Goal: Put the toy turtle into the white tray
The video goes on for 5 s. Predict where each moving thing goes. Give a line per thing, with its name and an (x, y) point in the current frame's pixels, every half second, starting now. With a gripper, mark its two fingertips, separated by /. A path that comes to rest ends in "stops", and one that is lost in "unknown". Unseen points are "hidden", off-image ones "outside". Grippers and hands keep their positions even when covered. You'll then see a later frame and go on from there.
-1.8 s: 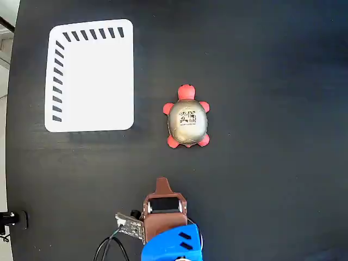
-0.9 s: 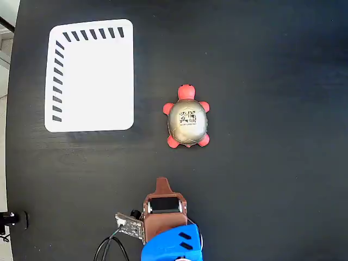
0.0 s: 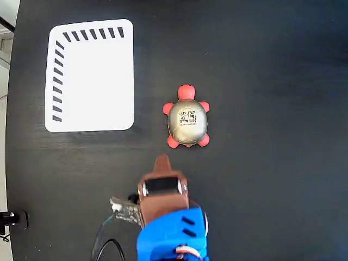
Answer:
brown robot gripper: (163, 156)/(163, 160) (168, 137)/(171, 141) (175, 120)/(182, 125) (183, 120)/(198, 123) (179, 116)/(208, 119) (168, 112)/(212, 117) (170, 114)/(214, 119) (169, 116)/(211, 120) (168, 117)/(208, 121) (168, 117)/(205, 122) (170, 118)/(205, 121)

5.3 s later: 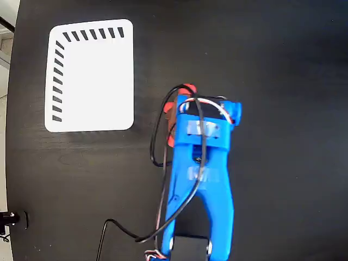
red toy turtle with gold shell: (188, 118) (182, 112) (163, 98) (119, 74) (95, 72) (90, 79) (88, 77) (89, 79) stops
brown robot gripper: (171, 118)/(206, 122) (164, 112)/(201, 118) (144, 97)/(182, 107) (100, 68)/(134, 88) (78, 65)/(109, 85) (74, 72)/(102, 92) (69, 63)/(102, 91) (68, 57)/(104, 90) (67, 64)/(99, 95) (73, 85)/(97, 109) (120, 126)/(131, 139)

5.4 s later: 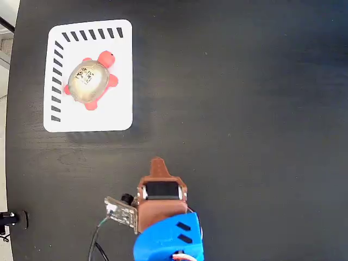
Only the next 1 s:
brown robot gripper: (157, 158)/(158, 163) (164, 172)/(164, 177) (167, 173)/(167, 178)

